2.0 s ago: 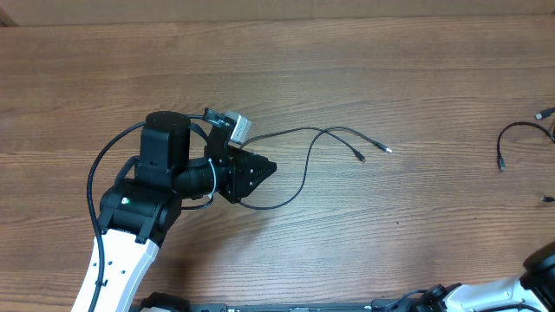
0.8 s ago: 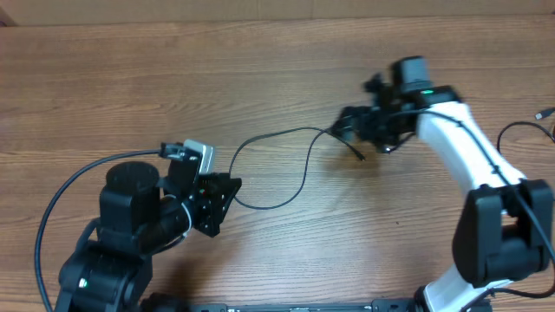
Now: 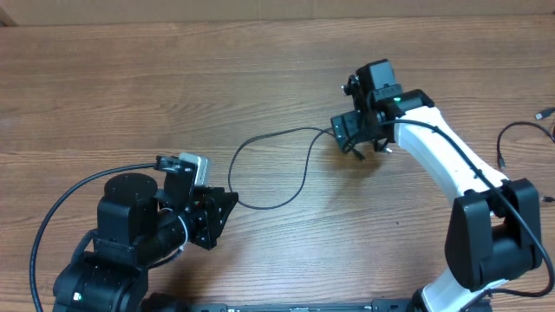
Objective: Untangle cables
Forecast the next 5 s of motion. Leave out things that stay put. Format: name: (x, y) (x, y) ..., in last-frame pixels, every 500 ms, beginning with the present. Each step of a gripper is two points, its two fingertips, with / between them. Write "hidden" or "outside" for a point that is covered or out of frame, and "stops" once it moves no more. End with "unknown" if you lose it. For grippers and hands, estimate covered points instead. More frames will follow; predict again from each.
long thin black USB cable: (302, 159) (302, 159) (301, 158) (296, 143) (335, 50) (438, 39) (538, 76) (549, 89) (550, 76) hidden (550, 76)
robot's left gripper: (225, 192)/(235, 195) (224, 189)/(236, 193) (224, 187)/(237, 192) (223, 187)/(237, 192) (223, 187)/(238, 192) (223, 179)/(239, 185) (223, 178)/(239, 184) (223, 174)/(240, 180) (209, 149)/(231, 160) (136, 160)/(154, 162) (114, 186)/(132, 187)
robot's right gripper: (337, 134)/(375, 123) (357, 155)/(391, 140) (366, 153)/(367, 152) (356, 142)/(356, 142) (387, 40)/(388, 40) (528, 41)/(529, 41) outside outside outside (428, 47)/(484, 35) (443, 136)/(508, 124)

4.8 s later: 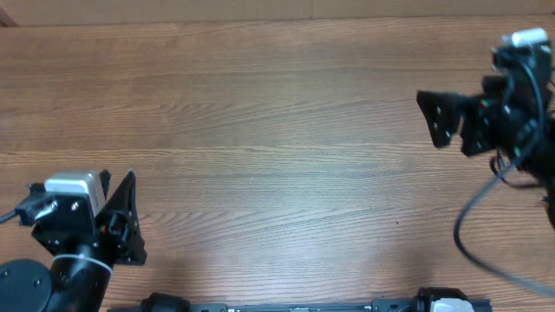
robot's left gripper: (113, 174)/(132, 175) (119, 199)/(137, 200) (110, 197)/(176, 207) (140, 215)/(198, 229) (118, 146)/(186, 165) (134, 172)/(198, 187) (147, 168)/(201, 181) (153, 169)/(203, 181) (140, 183)/(189, 183) stops
robot's right gripper: (425, 99)/(484, 85) (441, 180)/(504, 174) stops

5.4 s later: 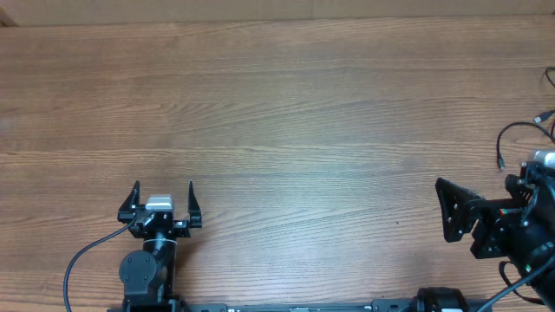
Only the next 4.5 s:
robot's right gripper: (442, 182)/(504, 178) (446, 154)/(511, 148) (417, 161)/(473, 151) (406, 173)/(458, 162) (405, 170)/(453, 165) (413, 169)/(459, 172) (406, 174)/(454, 174) stops

